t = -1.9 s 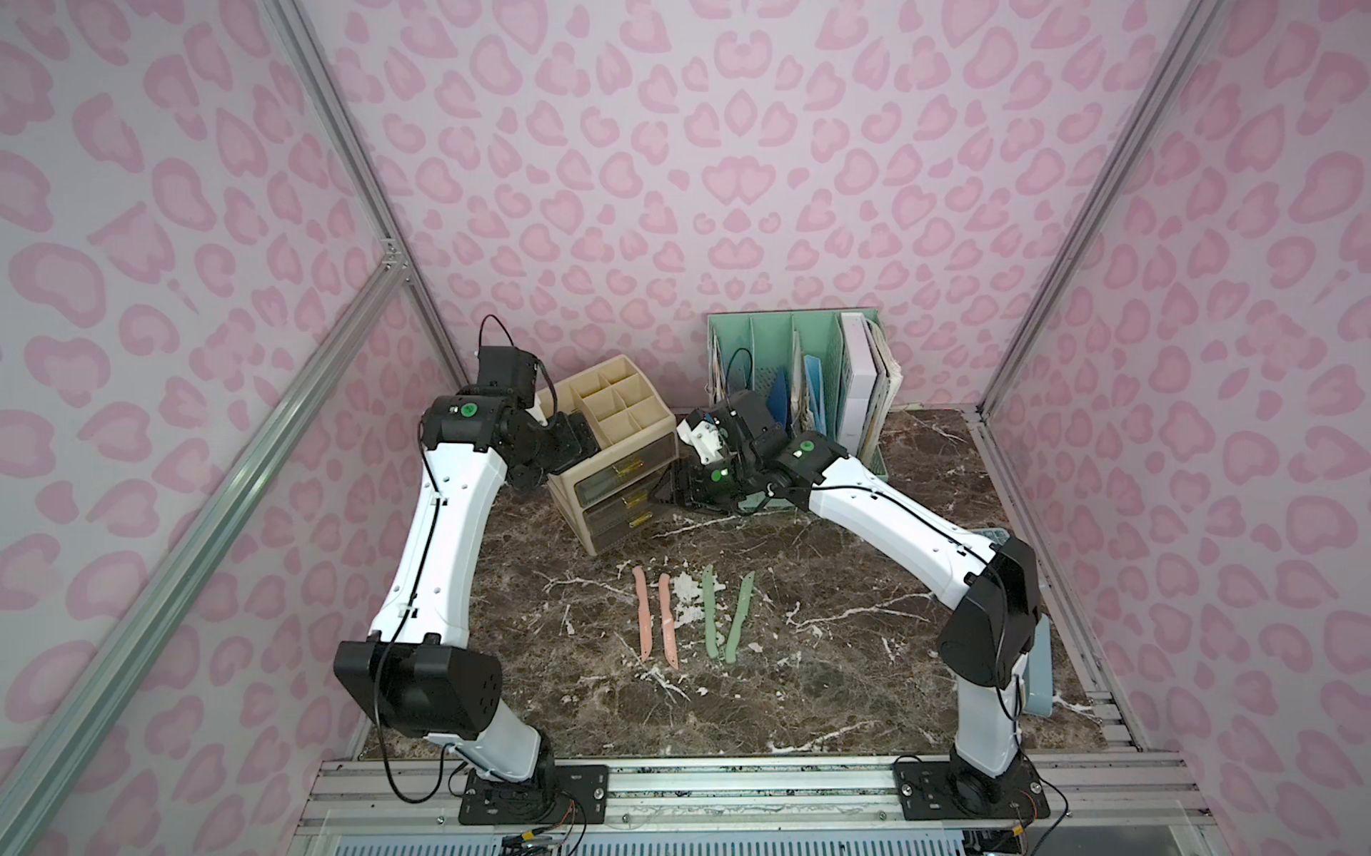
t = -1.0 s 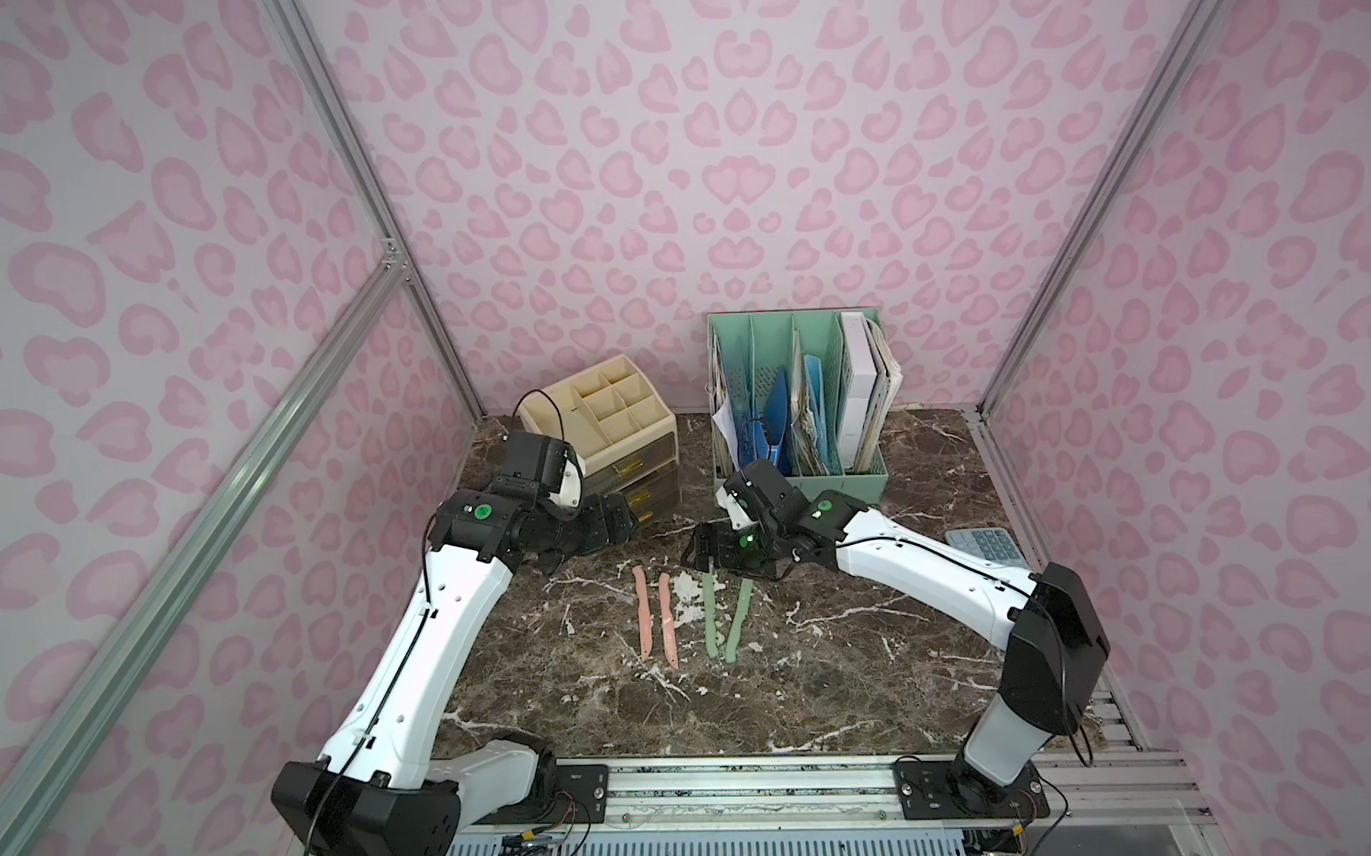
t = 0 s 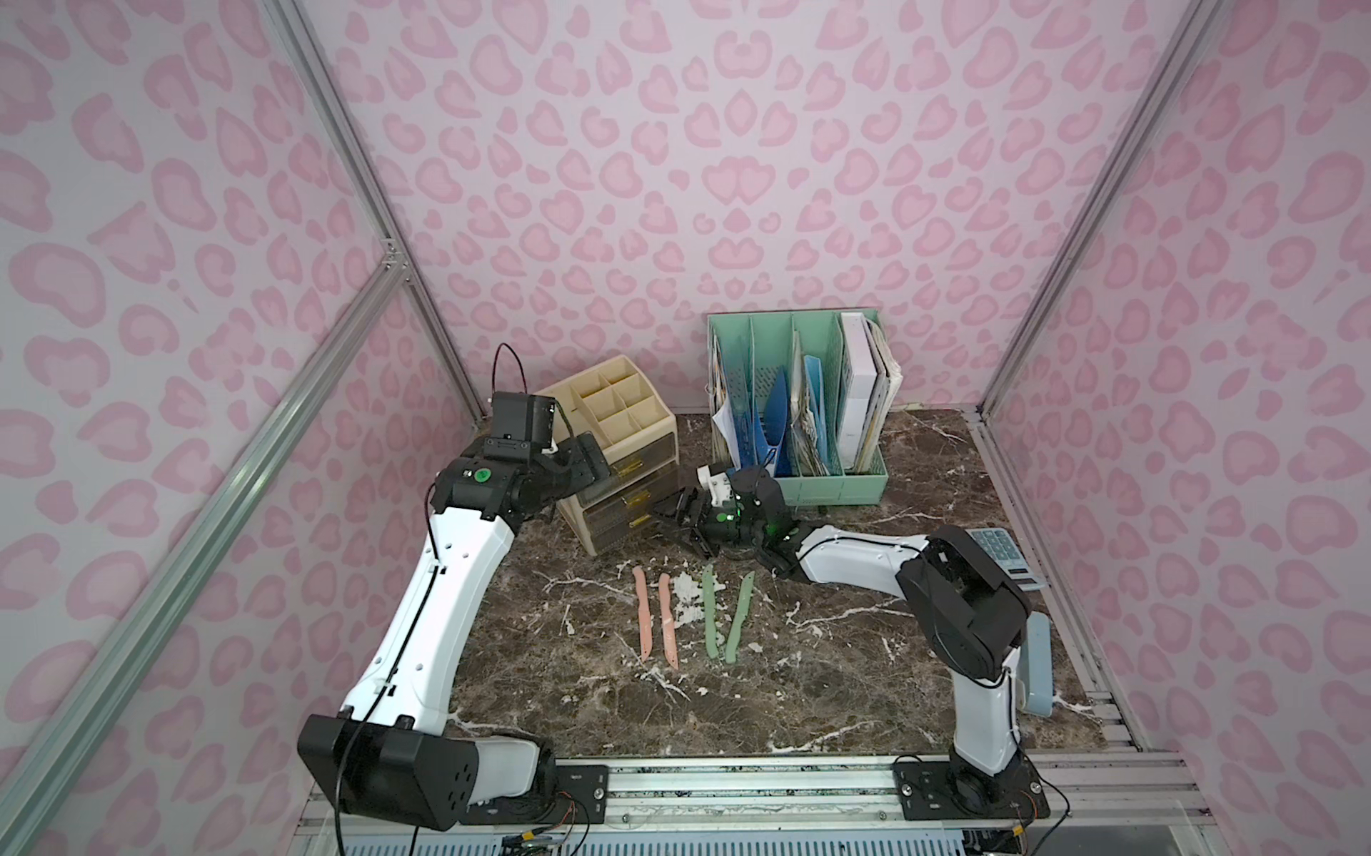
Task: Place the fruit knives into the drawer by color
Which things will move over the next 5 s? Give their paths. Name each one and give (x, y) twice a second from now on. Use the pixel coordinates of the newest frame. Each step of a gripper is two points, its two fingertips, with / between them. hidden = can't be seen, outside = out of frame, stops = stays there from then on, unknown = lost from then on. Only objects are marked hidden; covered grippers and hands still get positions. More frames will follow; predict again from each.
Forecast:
robot's right gripper: (647, 509)/(664, 532) (645, 504)/(657, 525) (646, 501)/(655, 519) (636, 486)/(645, 503) (635, 489)/(640, 500) (634, 489)/(639, 497) (641, 492)/(645, 500) (654, 502)/(658, 510) (661, 511)/(665, 519) (666, 521)/(670, 529) (674, 520)/(685, 538)

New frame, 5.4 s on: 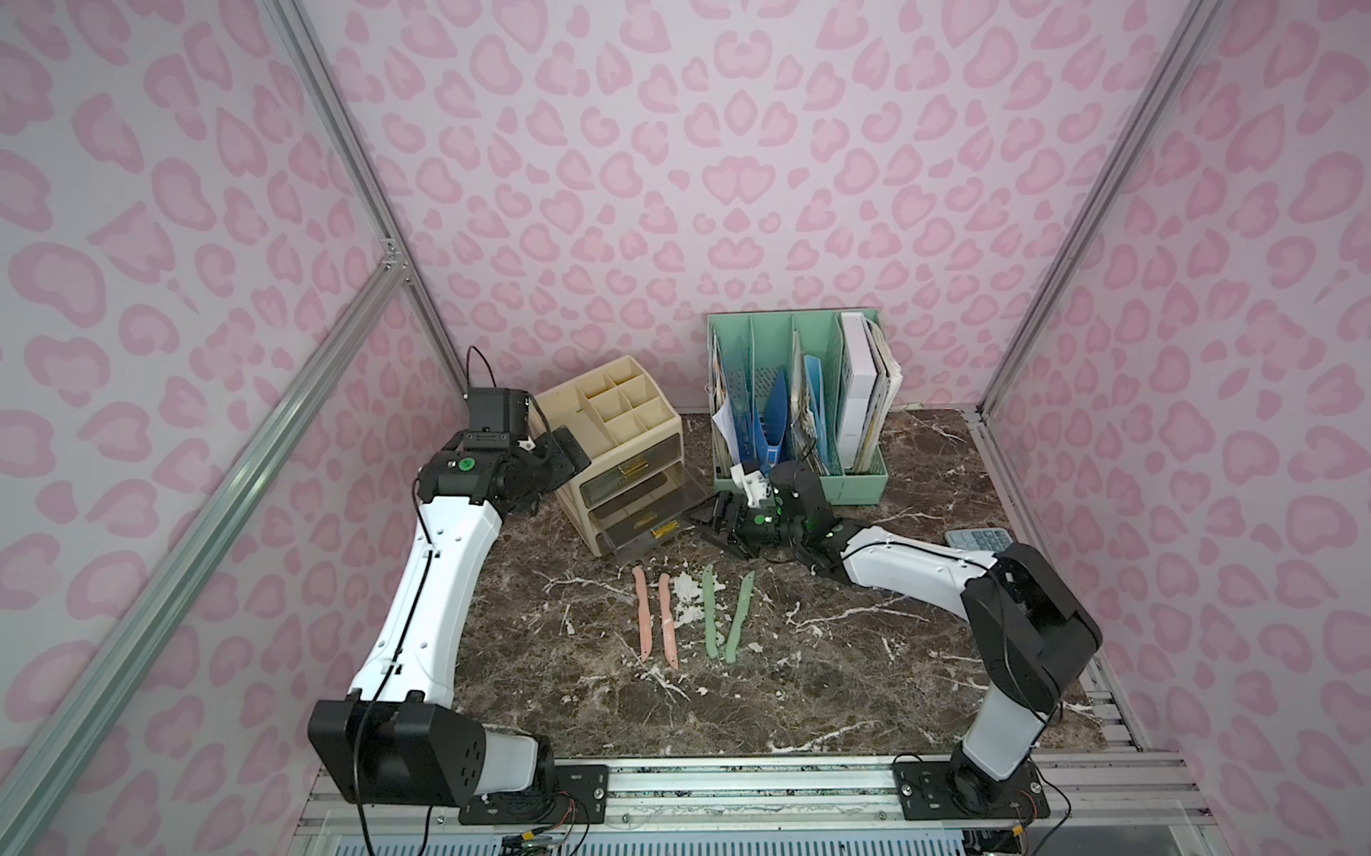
robot's left gripper: (539, 485)/(583, 453) (555, 518)/(603, 490) (583, 568)/(632, 544) (603, 581)/(648, 560) (603, 585)/(648, 563) (601, 580)/(647, 558) stops
robot's right gripper: (683, 516)/(701, 535) (702, 555)/(739, 567) (709, 605)/(757, 609) (723, 626)/(752, 627) (731, 639)/(746, 639) (735, 631)/(740, 631) (745, 621)/(747, 621) (728, 623)/(746, 624) stops

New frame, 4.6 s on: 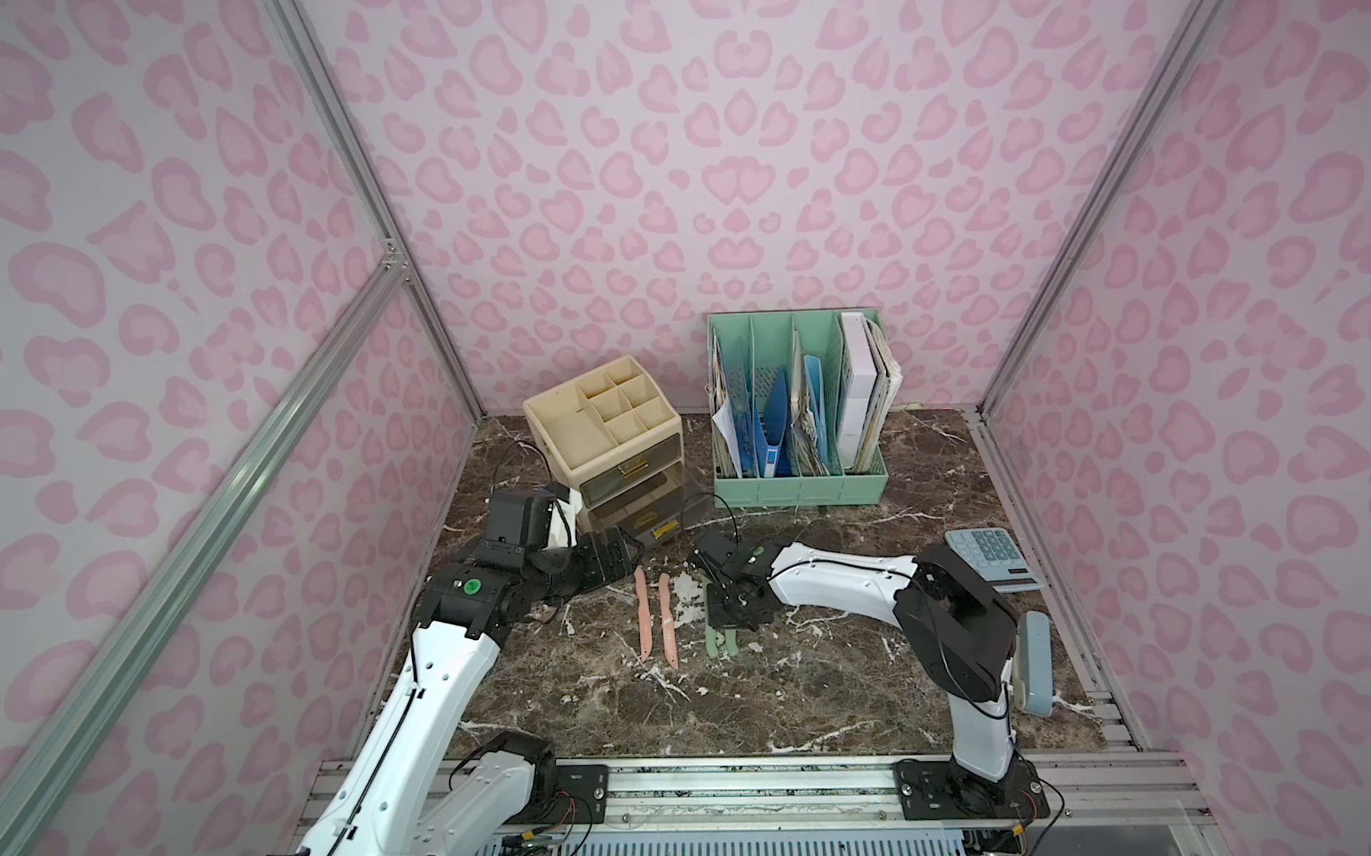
green fruit knife: (730, 614) (733, 614) (739, 614) (736, 606) (728, 591) (716, 561) (700, 534) (678, 513) (661, 504) (654, 505) (652, 510)
robot's left gripper: (597, 571)/(644, 550) (597, 572)/(644, 551) (597, 571)/(645, 549) (596, 558)/(644, 536) (597, 552)/(645, 530) (595, 537)/(644, 515) (593, 520)/(642, 496) (590, 493)/(638, 468) (590, 476)/(638, 450) (590, 455)/(638, 429) (590, 454)/(638, 428)
robot's right gripper: (729, 621)/(735, 620) (731, 621)/(738, 621) (736, 620)/(743, 619) (733, 610)/(740, 610) (727, 599)/(734, 599) (716, 576)/(723, 577) (696, 544)/(703, 545) (674, 518)/(680, 522) (659, 510)/(664, 515) (644, 504)/(648, 510) (642, 510)/(646, 516)

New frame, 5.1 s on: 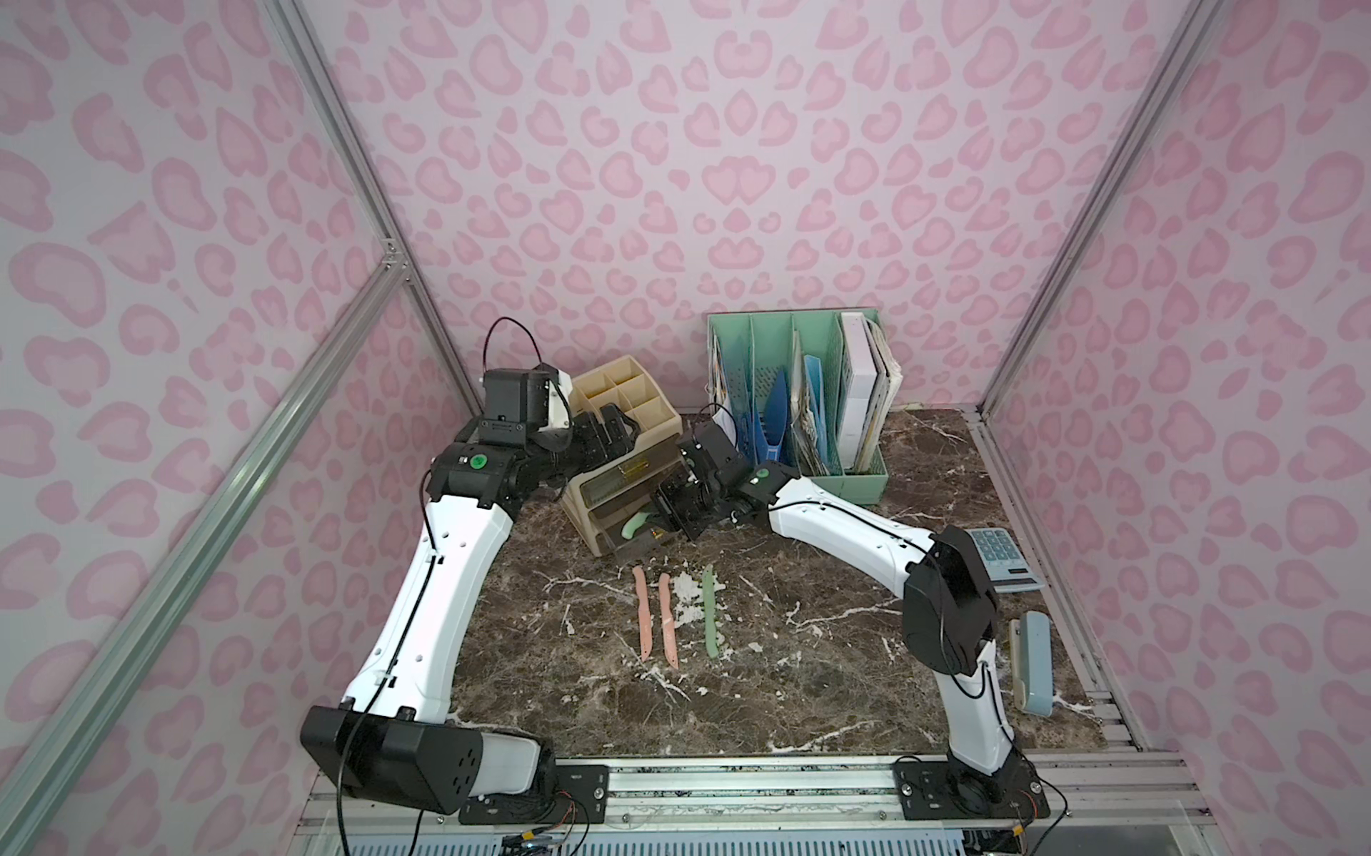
robot's left gripper: (590, 454)/(638, 428) (591, 458)/(639, 433) (595, 472)/(642, 447) (609, 501)/(657, 479) (613, 543)/(661, 523) (612, 574)/(661, 558) (610, 580)/(659, 563) (611, 581)/(659, 565) (611, 579)/(660, 562) (612, 570)/(662, 553) (614, 557)/(664, 541)
robot's right gripper: (642, 510)/(646, 516) (635, 498)/(647, 518) (640, 489)/(666, 524) (662, 516)/(702, 544) (677, 574)/(728, 580) (685, 607)/(731, 604) (691, 629)/(723, 623) (700, 626)/(717, 622) (708, 620)/(714, 619) (717, 615)/(724, 614) (721, 609)/(728, 608)

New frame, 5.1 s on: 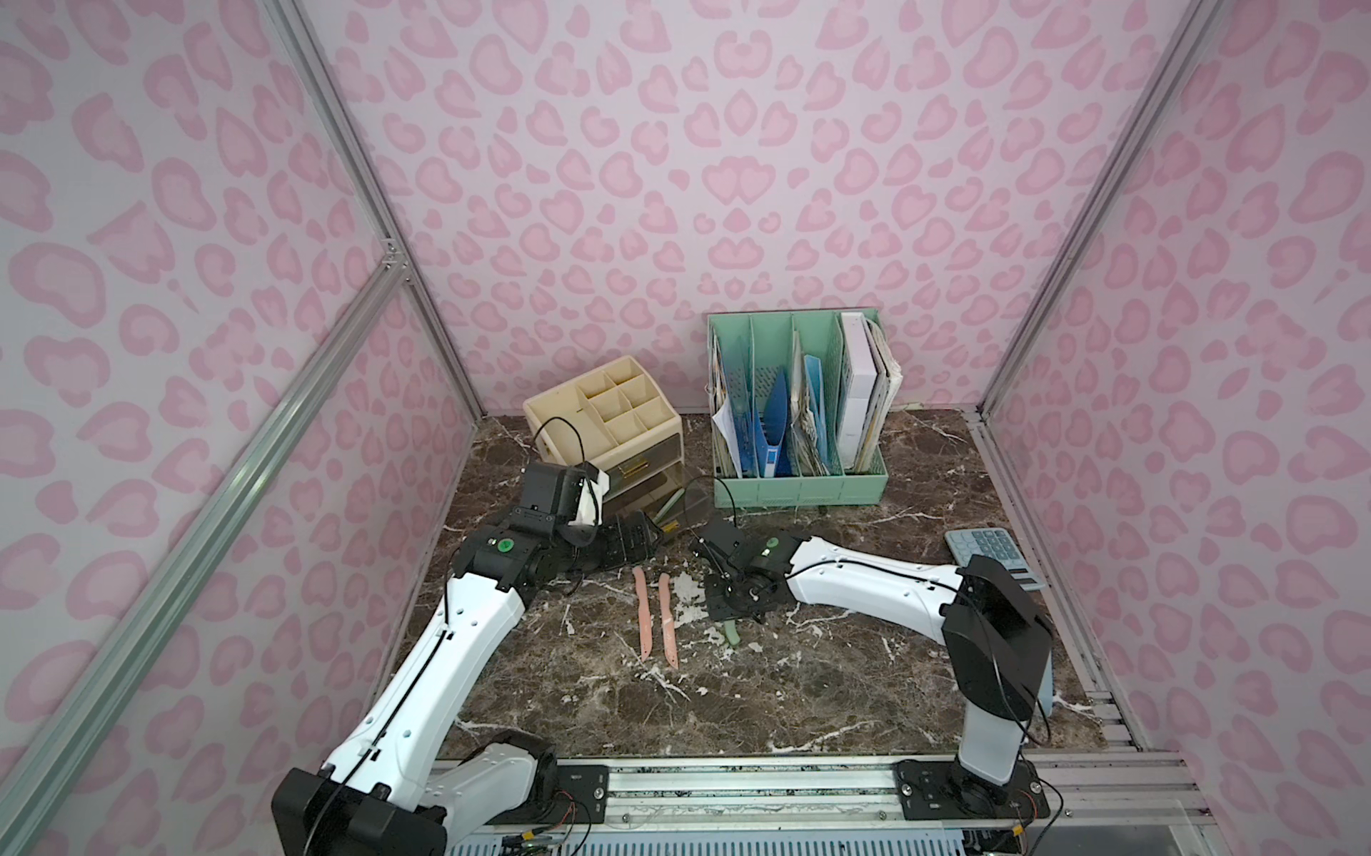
green fruit knife: (724, 603) (725, 568) (711, 525) (685, 501) (670, 501) (660, 508) (650, 511) stops
robot's left gripper: (614, 553)/(664, 537) (613, 525)/(664, 510) (606, 495)/(658, 480) (600, 477)/(653, 462) (598, 475)/(651, 460) (599, 467)/(651, 451) (597, 472)/(649, 455) (582, 465)/(636, 449) (547, 468)/(600, 446) (539, 475)/(585, 451) (539, 479)/(586, 455)
robot's right gripper: (722, 605)/(729, 604) (721, 571)/(728, 572) (709, 528)/(716, 530) (676, 505)/(682, 509) (664, 505)/(668, 511) (653, 509)/(656, 515) (649, 506)/(658, 520) (643, 487)/(656, 507) (690, 532)/(690, 533) (694, 553)/(695, 554) (678, 546)/(678, 546)

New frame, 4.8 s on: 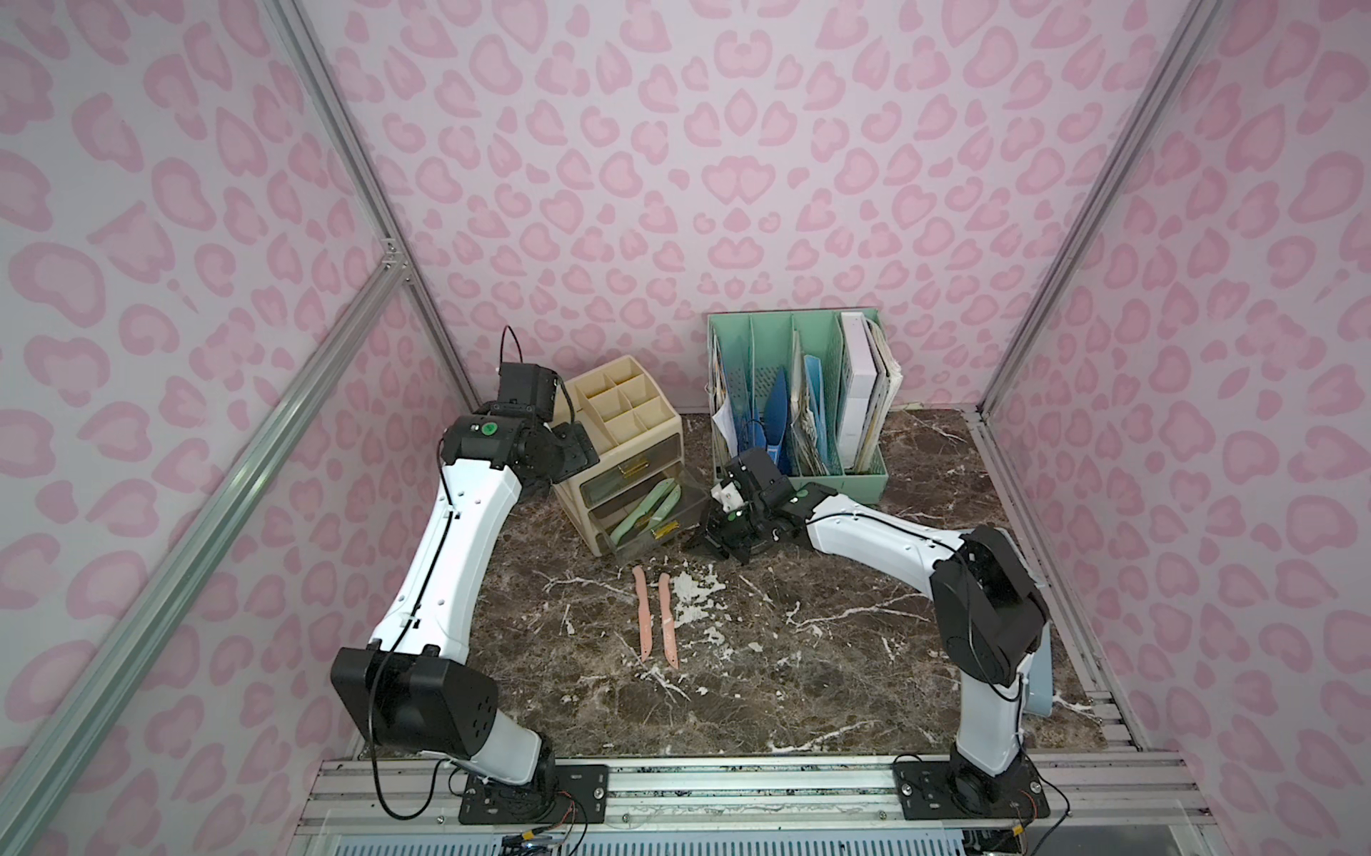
translucent drawer with yellow handle: (647, 524) (645, 523) (640, 517) (630, 511) (619, 506) stops
robot's right gripper: (683, 549)/(684, 550) (671, 536)/(672, 537) (661, 526)/(663, 527) (649, 512)/(650, 513) (633, 503)/(634, 504) (625, 499)/(626, 500) (629, 492)/(630, 492) (626, 486)/(627, 487) (651, 502)/(664, 512) (645, 505)/(658, 522) (645, 506)/(652, 520)

